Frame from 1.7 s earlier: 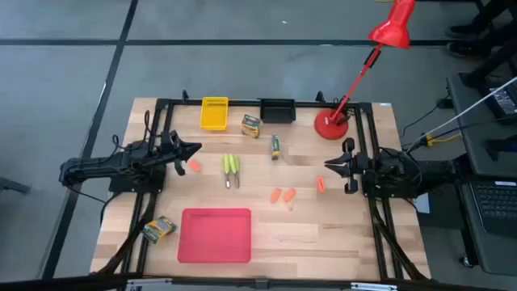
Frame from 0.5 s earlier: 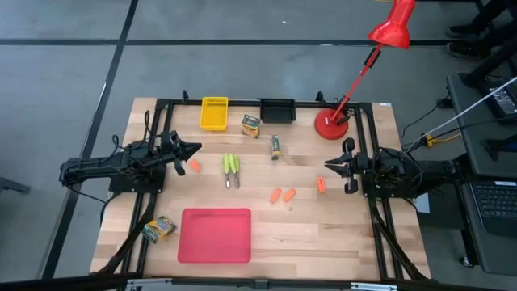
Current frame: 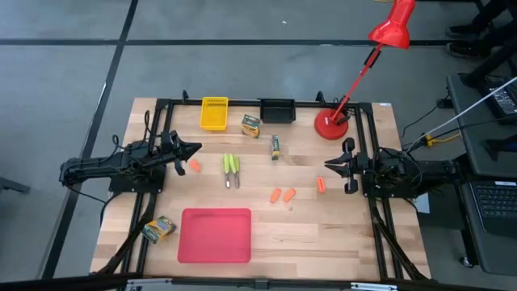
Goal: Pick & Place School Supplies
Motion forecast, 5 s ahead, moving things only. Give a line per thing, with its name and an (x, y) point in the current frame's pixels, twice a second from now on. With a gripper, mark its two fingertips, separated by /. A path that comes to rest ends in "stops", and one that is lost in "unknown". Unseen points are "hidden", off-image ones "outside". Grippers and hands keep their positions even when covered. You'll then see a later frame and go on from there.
robot's left gripper: (202, 145)/(203, 145) (202, 145)/(202, 145) (202, 145)/(202, 145) (194, 129)/(194, 129) (192, 127)/(191, 127) (191, 131)/(191, 132) (198, 136)/(198, 137) (219, 162)/(218, 162) (179, 196)/(178, 197) (158, 229)/(158, 229) (146, 252)/(142, 258)
robot's right gripper: (324, 166)/(324, 163) (328, 153)/(328, 152) (342, 142)/(340, 142) (349, 140)/(347, 139) (356, 140)/(353, 139) (367, 136)/(365, 134) (363, 135)/(360, 133) (374, 130)/(371, 128) (365, 130)/(362, 128) (368, 127)/(365, 125) (369, 128)/(366, 126)

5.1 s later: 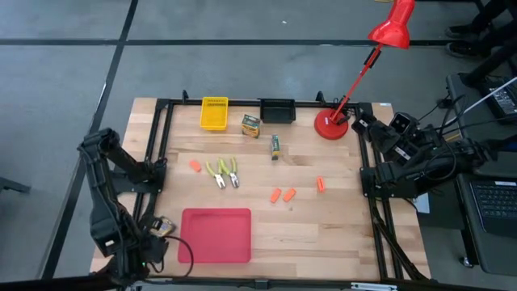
robot's left gripper: (150, 253)/(146, 261) (155, 240)/(153, 251) (153, 242)/(151, 253) (152, 239)/(151, 249) (152, 243)/(152, 246) (154, 242)/(154, 243) (171, 234)/(173, 237) (165, 236)/(165, 236) (165, 234)/(165, 234) (173, 218)/(174, 218) (176, 214)/(176, 214)
robot's right gripper: (368, 130)/(366, 128) (371, 138)/(367, 136) (385, 133)/(382, 131) (386, 134)/(383, 132) (388, 135)/(384, 132) (388, 135)/(384, 133) (390, 134)/(386, 131) (396, 138)/(392, 135) (400, 137)/(395, 135) (398, 137)/(394, 135) (400, 141)/(396, 138)

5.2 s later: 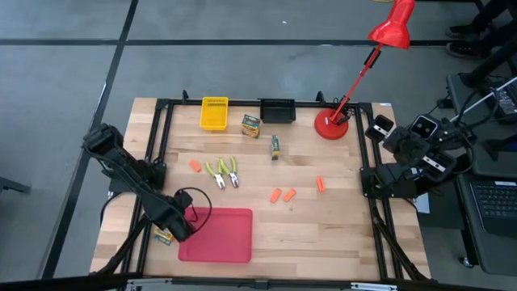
yellow and green crayon box: (164, 233) (164, 233) (166, 227) (180, 204) (196, 192) (212, 187) (212, 186) (213, 187) (222, 188) (244, 183) (251, 176)
green-handled pliers: (217, 175) (217, 175) (217, 175) (217, 175) (220, 173) (229, 170) (229, 170) (229, 170) (231, 168) (236, 162) (235, 158)
green-handled pliers: (231, 171) (231, 171) (231, 171) (231, 171) (233, 170) (238, 167) (238, 167) (238, 167) (240, 166) (242, 158) (242, 154)
robot's left gripper: (174, 216)/(174, 216) (171, 218)/(171, 218) (174, 209)/(174, 209) (187, 189)/(187, 189) (207, 178)/(207, 178) (230, 168)/(230, 168) (207, 175)/(212, 178) (200, 182)/(201, 182) (211, 192)/(211, 192) (237, 184)/(237, 184) (242, 180)/(243, 180)
robot's right gripper: (401, 143)/(396, 140) (405, 142)/(400, 139) (400, 140)/(395, 138) (397, 142)/(392, 140) (409, 147)/(404, 144) (395, 163)/(391, 159) (380, 181)/(375, 178) (384, 188)/(380, 185) (395, 195)/(390, 191) (398, 197)/(394, 193) (381, 200)/(377, 196)

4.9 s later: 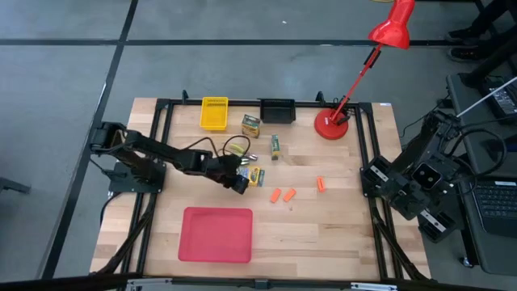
yellow and green crayon box: (251, 175) (250, 176) (249, 177) (248, 178) (247, 181) (247, 184) (247, 184) (246, 184) (243, 183) stops
robot's left gripper: (247, 185)/(248, 185) (239, 176)/(239, 176) (237, 174)/(237, 174) (233, 173)/(233, 173) (233, 170)/(233, 170) (237, 173)/(237, 173) (238, 174)/(238, 174) (235, 172)/(235, 172) (235, 170)/(235, 170) (232, 167)/(232, 167) (227, 167)/(227, 167)
robot's right gripper: (392, 200)/(388, 196) (338, 194)/(336, 191) (301, 200)/(301, 198) (280, 214)/(280, 213) (271, 208)/(272, 207) (267, 205)/(268, 204) (269, 204)/(270, 204) (266, 209)/(267, 209) (257, 208)/(259, 208) stops

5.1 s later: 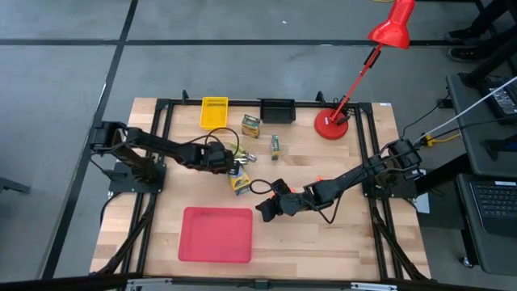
robot's left gripper: (227, 167)/(227, 167) (232, 170)/(232, 170) (229, 170)/(229, 170) (228, 166)/(228, 166) (227, 164)/(227, 164) (229, 164)/(229, 164) (231, 165)/(231, 165) (232, 165)/(232, 165) (233, 163)/(233, 163) (236, 164)/(236, 164) (238, 163)/(238, 163)
robot's right gripper: (256, 208)/(257, 207) (256, 210)/(258, 209) (256, 209)/(258, 209) (256, 210)/(257, 209) (254, 203)/(255, 203) (248, 201)/(253, 200) (246, 190)/(251, 189) (239, 196)/(244, 194) (241, 197)/(247, 195) (242, 193)/(248, 191) (243, 191)/(249, 190)

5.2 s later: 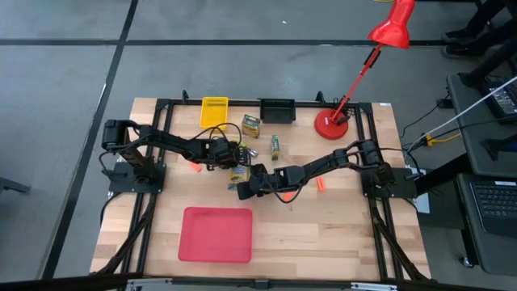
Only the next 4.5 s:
yellow and green crayon box: (238, 178) (239, 179) (240, 180) (240, 179) (240, 179) (239, 179) (239, 185) (232, 207) (221, 236) (221, 236)
robot's left gripper: (238, 163)/(238, 163) (237, 167)/(237, 167) (237, 164)/(237, 164) (221, 172)/(225, 173) (225, 175)/(231, 174) (232, 176)/(233, 176) (233, 179)/(233, 179) (206, 212)/(206, 212) (214, 228)/(215, 228) (243, 190)/(246, 192)
robot's right gripper: (243, 190)/(248, 189) (243, 189)/(248, 188) (243, 192)/(248, 190) (248, 207)/(252, 205) (255, 225)/(259, 221) (260, 223)/(265, 220) (271, 219)/(276, 216) (286, 212)/(292, 209) (289, 216)/(294, 214) (296, 225)/(300, 222)

